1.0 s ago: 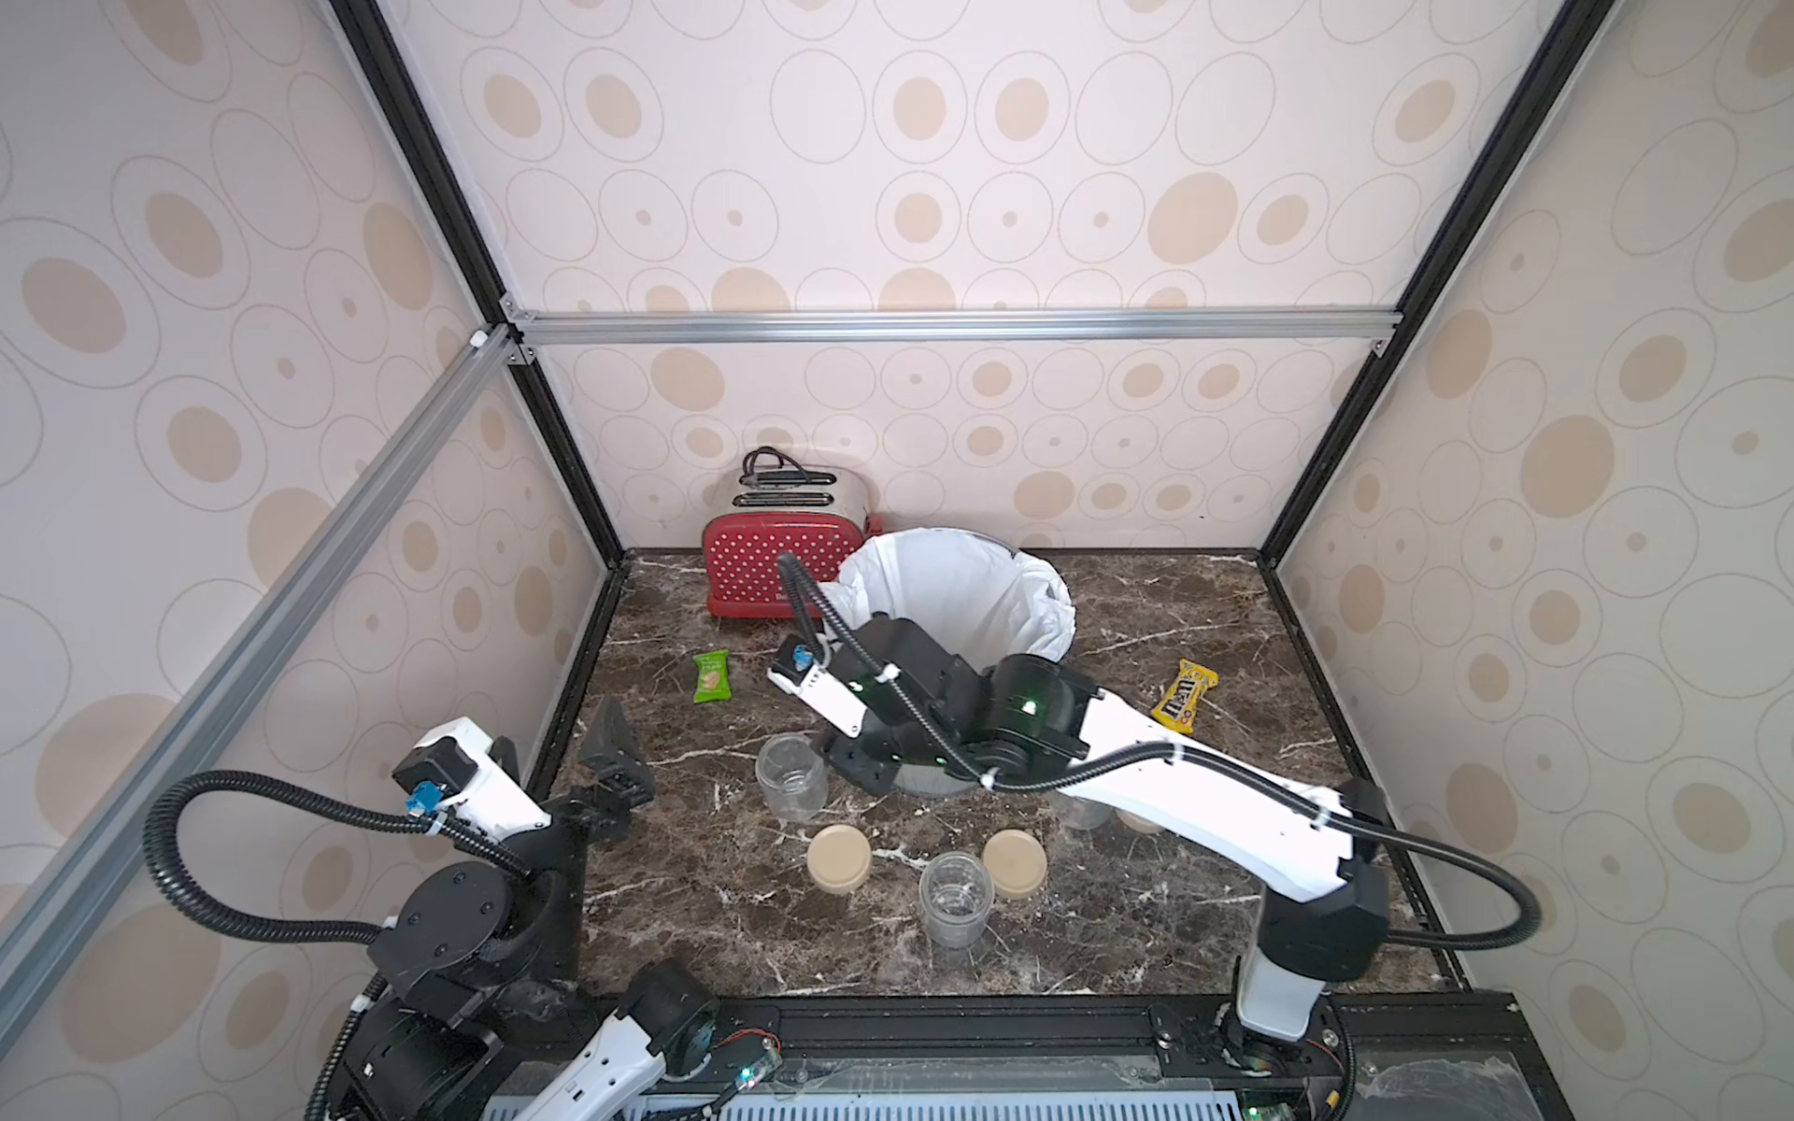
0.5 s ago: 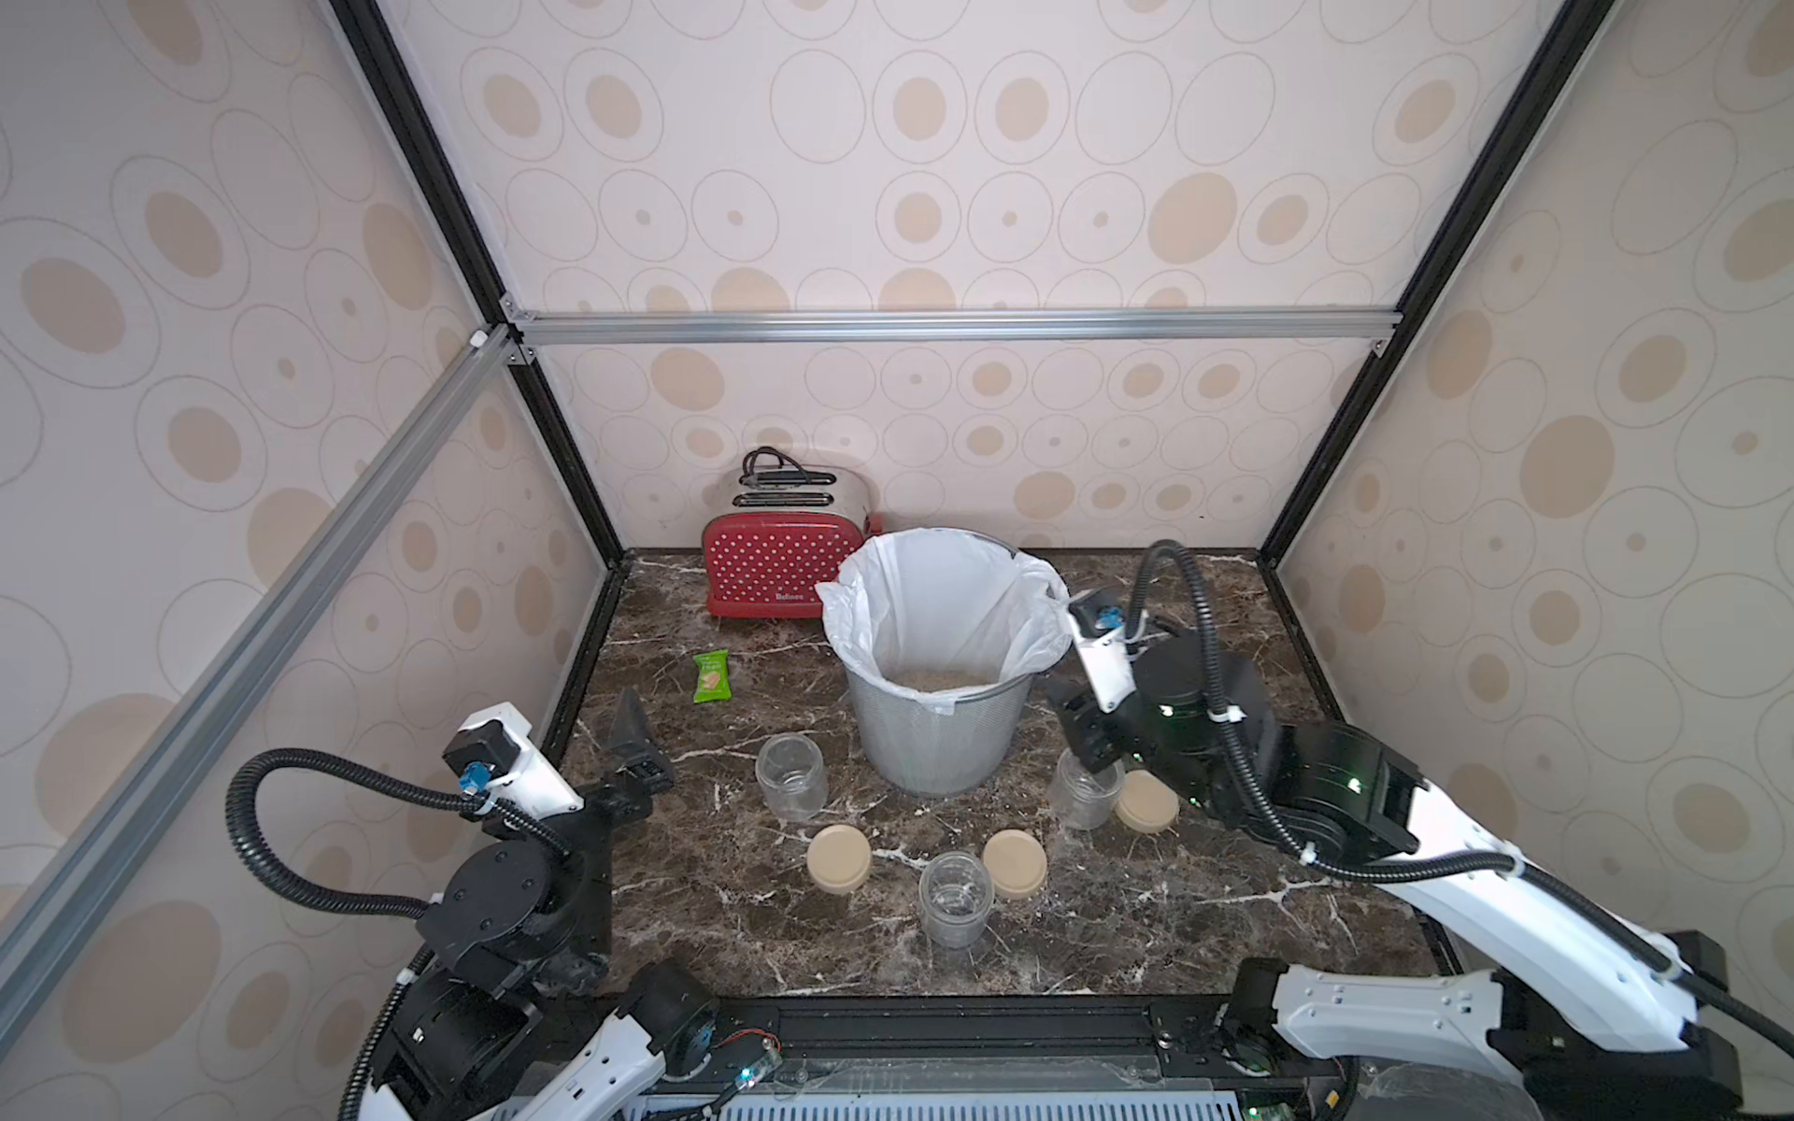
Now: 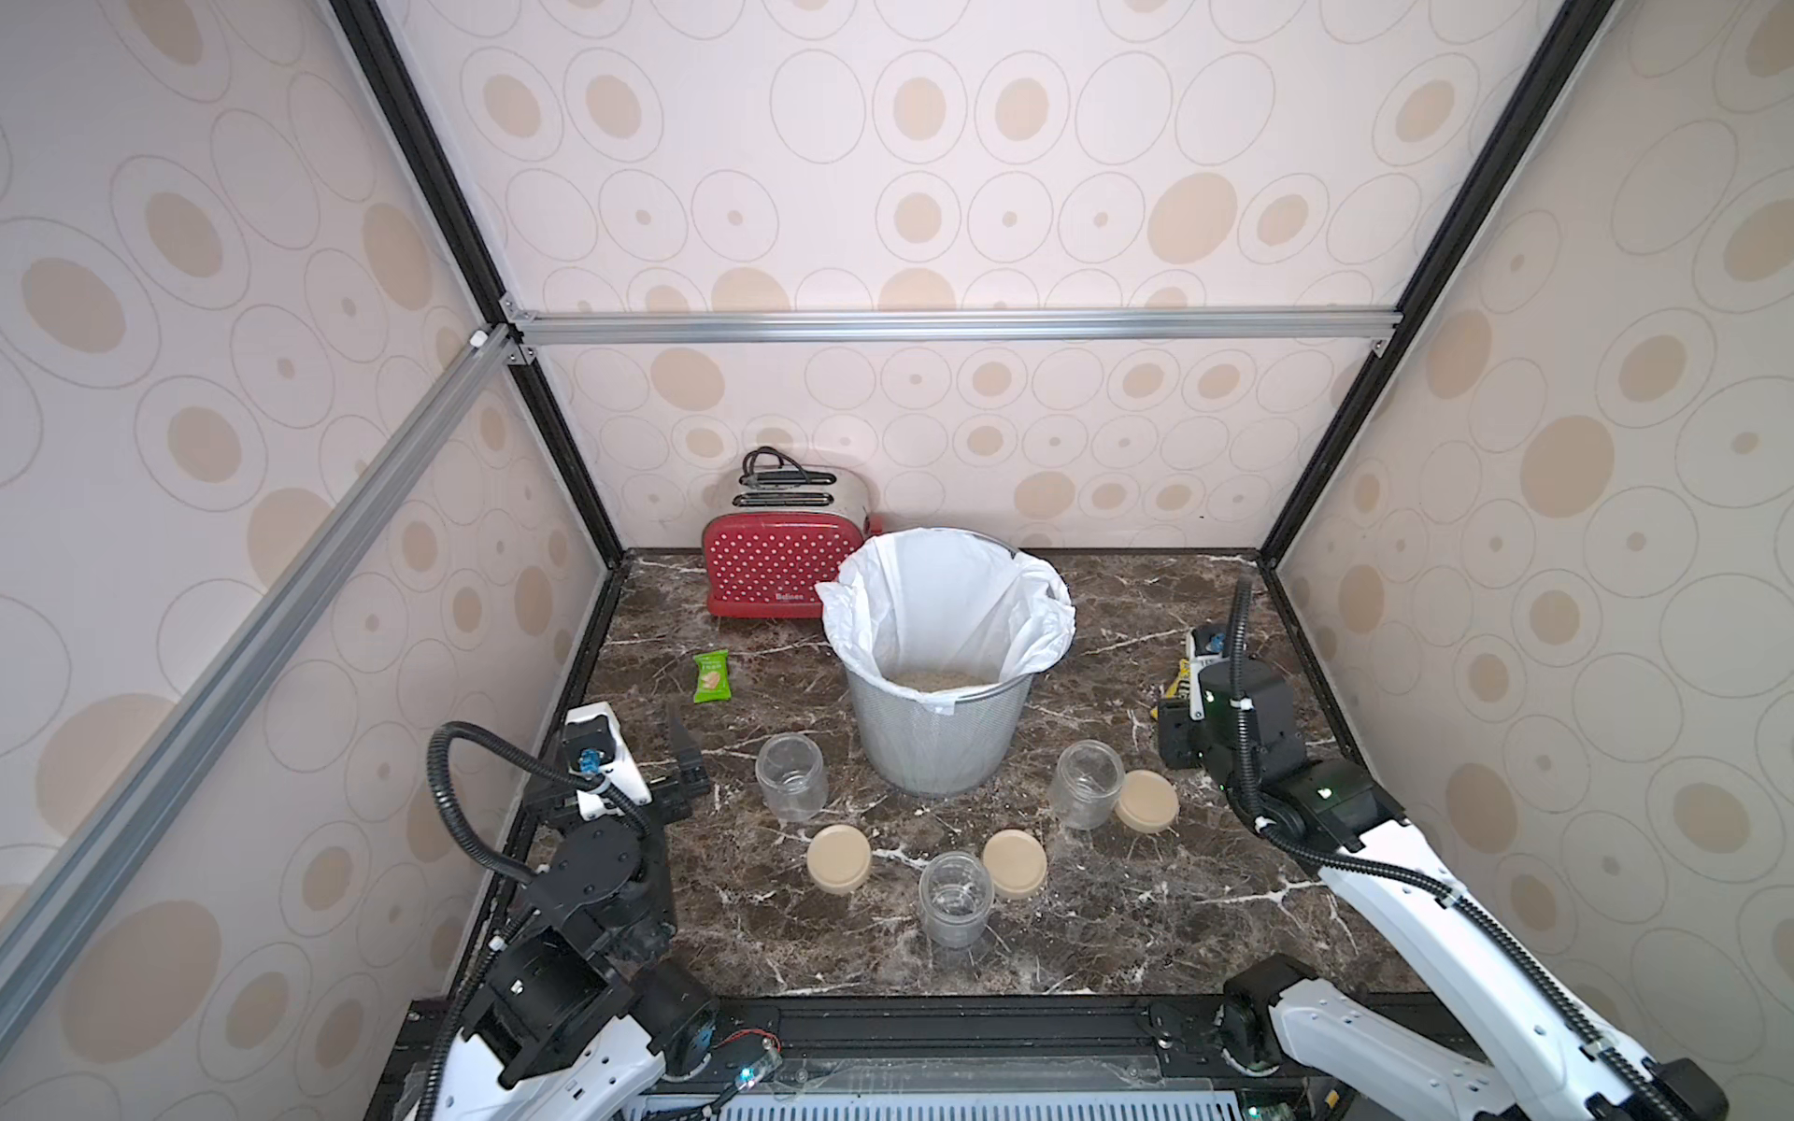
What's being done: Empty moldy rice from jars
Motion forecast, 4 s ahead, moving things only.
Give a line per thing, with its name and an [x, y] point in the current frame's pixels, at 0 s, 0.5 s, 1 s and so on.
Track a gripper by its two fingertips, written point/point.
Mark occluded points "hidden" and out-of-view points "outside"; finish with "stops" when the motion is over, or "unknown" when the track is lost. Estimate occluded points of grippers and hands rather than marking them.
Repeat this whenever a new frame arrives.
robot's left gripper: [566, 734]/[671, 707] [604, 765]/[699, 744] [622, 793]/[709, 771] [602, 799]/[682, 769] [641, 721]/[714, 706] [653, 702]/[724, 692] stops
robot's right gripper: [1170, 700]/[1217, 697] [1181, 759]/[1231, 760] [1161, 764]/[1236, 763] [1173, 718]/[1245, 721] [1162, 704]/[1231, 707] stops

